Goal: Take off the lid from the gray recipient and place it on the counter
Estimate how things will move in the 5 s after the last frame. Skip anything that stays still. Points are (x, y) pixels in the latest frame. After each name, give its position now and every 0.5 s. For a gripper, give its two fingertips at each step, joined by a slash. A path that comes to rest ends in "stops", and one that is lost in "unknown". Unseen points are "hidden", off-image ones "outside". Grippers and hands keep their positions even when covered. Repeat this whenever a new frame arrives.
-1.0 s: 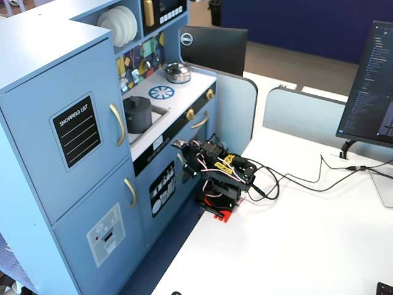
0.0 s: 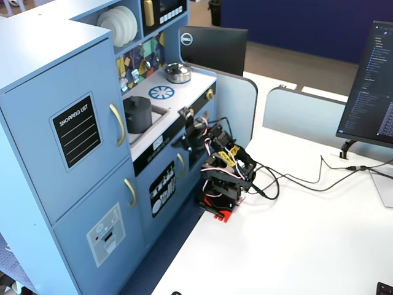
gray pot lid: (137, 104) (137, 104) (137, 104) (137, 104) (137, 104) (138, 103) (154, 93) (169, 91) (171, 98) stops
black robot gripper: (172, 146)/(171, 144) (150, 121)/(156, 115) (136, 109)/(143, 101) (132, 107)/(138, 99) (132, 105)/(137, 99) (132, 103)/(135, 98) (150, 92)/(154, 89) (165, 89)/(170, 86) (167, 97)/(173, 94) (167, 98)/(175, 94) (169, 109)/(179, 105)

